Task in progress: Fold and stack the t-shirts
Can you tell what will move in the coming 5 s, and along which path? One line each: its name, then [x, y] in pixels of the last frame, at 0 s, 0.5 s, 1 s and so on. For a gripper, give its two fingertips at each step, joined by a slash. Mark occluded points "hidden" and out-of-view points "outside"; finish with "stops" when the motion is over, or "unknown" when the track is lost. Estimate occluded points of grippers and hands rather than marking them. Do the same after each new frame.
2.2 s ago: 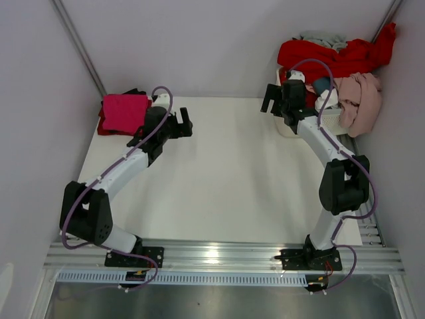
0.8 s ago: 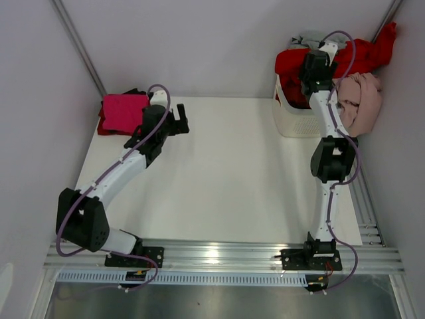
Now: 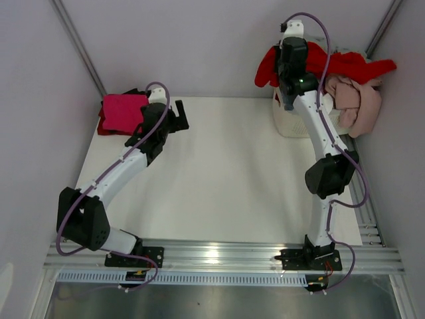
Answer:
slate blue t-shirt: [291, 93] [233, 116] [218, 149] [218, 149] [218, 149] [218, 148] [218, 148] [219, 147] [223, 141] [229, 133] [236, 126]
red t-shirt: [320, 65] [299, 89] [300, 98] [300, 98] [300, 98] [300, 97] [299, 97] [299, 97] [300, 95] [306, 92] [316, 91]
robot's left gripper: [162, 119]/[184, 115] [163, 119]/[185, 116] [163, 119]/[186, 116] [164, 123]/[186, 120] [166, 128]/[188, 125] stops
robot's right gripper: [283, 59]/[283, 59] [253, 86]/[275, 84] [247, 92]/[268, 91] [237, 125]/[257, 126] [235, 140]/[249, 140] [231, 121]/[240, 120] [236, 118]/[236, 118] [229, 128]/[246, 125] [238, 127]/[238, 127] [257, 73]/[257, 73] [320, 63]/[320, 63]

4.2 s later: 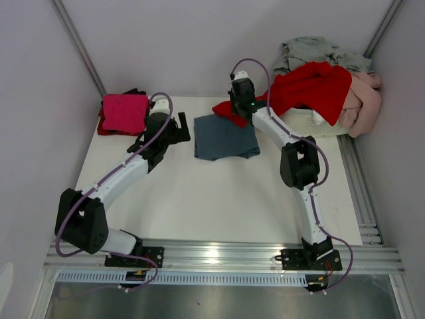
slate blue t-shirt: [226, 137] [232, 129] [239, 122] [245, 115] [243, 115] [241, 115] [231, 112] [214, 107] [240, 128] [214, 105] [226, 118]
red t-shirt: [301, 93] [311, 92] [321, 91] [332, 90] [330, 90] [328, 90] stops
robot's left gripper: [165, 131]/[187, 129] [165, 130]/[187, 127] [166, 129]/[187, 126] [170, 131]/[192, 129] [173, 131]/[195, 129] [174, 131]/[195, 129] [174, 131]/[195, 129] [175, 123]/[197, 122] [179, 125]/[201, 124] [170, 126]/[191, 122] [168, 130]/[189, 124]
robot's right gripper: [238, 106]/[238, 106] [291, 60]/[291, 60] [361, 67]/[362, 68] [286, 75]/[309, 78] [264, 102]/[277, 103] [257, 127]/[260, 127] [246, 127]/[246, 127] [224, 61]/[224, 61] [254, 69]/[254, 69] [191, 60]/[191, 60] [307, 67]/[307, 68]

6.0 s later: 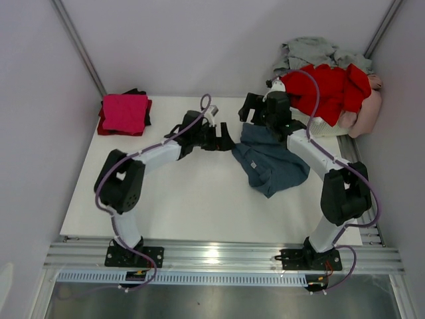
slate blue t-shirt: [271, 161] [271, 161] [271, 161] [271, 161] [271, 161] [271, 161] [271, 161] [272, 164] [270, 164] [249, 158] [193, 156]
robot's left gripper: [220, 146]/[236, 146] [254, 143]/[267, 144] [238, 147]/[254, 148] [240, 148]/[246, 149] [240, 152]/[243, 152] [246, 161]/[259, 163] [261, 172]/[263, 172] [256, 181]/[269, 184] [264, 185]/[264, 185] [225, 140]/[225, 140] [178, 131]/[178, 131]
robot's right gripper: [240, 112]/[260, 115] [249, 93]/[273, 95] [245, 106]/[269, 106] [247, 102]/[273, 102] [249, 103]/[275, 103] [253, 117]/[279, 117] [255, 118]/[281, 118] [254, 121]/[280, 121] [254, 123]/[279, 124] [253, 126]/[278, 127] [245, 143]/[268, 144]

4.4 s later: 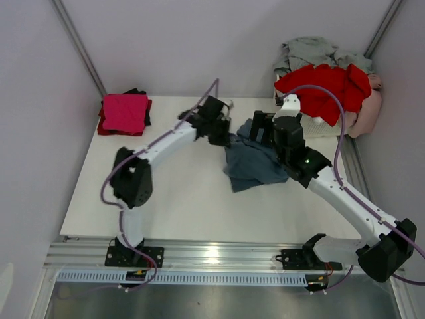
slate blue t-shirt: [255, 158] [193, 156] [192, 157] [192, 158] [192, 159] [191, 161] [191, 161] [194, 115] [216, 110] [201, 125] [202, 144]
robot's left gripper: [230, 146]/[230, 146] [179, 130]/[179, 130] [172, 133]/[172, 133] [169, 140]/[169, 140] [165, 150]/[165, 150] [163, 151]/[163, 151] [159, 150]/[159, 150] [122, 104]/[122, 104] [106, 99]/[106, 99] [131, 109]/[131, 109] [80, 115]/[80, 115]
robot's right gripper: [253, 124]/[278, 126] [246, 142]/[269, 143] [235, 146]/[253, 147] [228, 141]/[244, 141] [217, 124]/[231, 125] [217, 129]/[221, 129] [219, 130]/[219, 130] [276, 64]/[276, 64] [302, 48]/[302, 48] [278, 57]/[278, 57] [294, 94]/[294, 94]

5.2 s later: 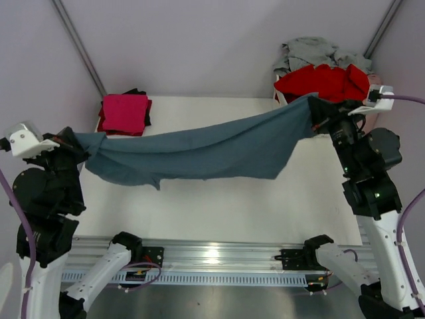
slate blue t-shirt: [205, 150] [194, 174] [189, 167] [189, 167] [189, 167] [189, 167] [198, 168] [218, 170] stops
robot's left gripper: [69, 125]/[69, 125] [118, 119]/[118, 119] [123, 137]/[146, 128] [118, 161]/[138, 150] [126, 178]/[144, 167] [129, 179]/[147, 168] [131, 177]/[149, 166] [138, 182]/[154, 172] [141, 205]/[157, 196] [141, 208]/[152, 195] [148, 199]/[150, 197]
robot's right gripper: [310, 96]/[310, 96] [273, 131]/[275, 131] [257, 130]/[279, 134] [242, 157]/[261, 159] [234, 173]/[251, 174] [236, 181]/[241, 181] [255, 174]/[255, 174] [263, 167]/[280, 173] [256, 165]/[274, 171] stops

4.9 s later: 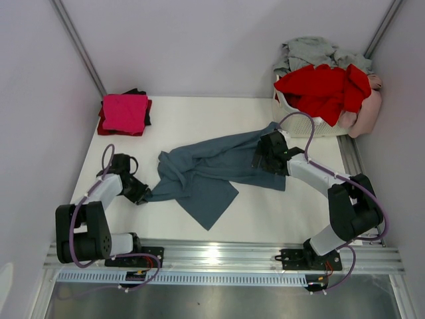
slate blue t-shirt: [218, 170] [218, 170] [218, 170] [218, 169] [218, 169] [218, 169] [212, 167] [203, 164] [200, 154] [200, 144] [198, 146]
robot's left gripper: [147, 201]/[150, 196] [146, 194]/[147, 193] [145, 193]/[145, 193] [143, 186]/[143, 186] [143, 184]/[143, 184] [143, 184]/[143, 184] [143, 184]/[143, 184] [135, 163]/[135, 163] [110, 128]/[110, 128] [105, 91]/[105, 91] [106, 89]/[106, 89]
robot's right gripper: [256, 165]/[274, 171] [255, 166]/[273, 171] [257, 166]/[275, 172] [267, 168]/[286, 175] [270, 182]/[289, 190] [271, 182]/[286, 190] [275, 186]/[275, 186] [277, 154]/[277, 154] [298, 118]/[298, 118] [302, 92]/[302, 92] [283, 88]/[283, 88]

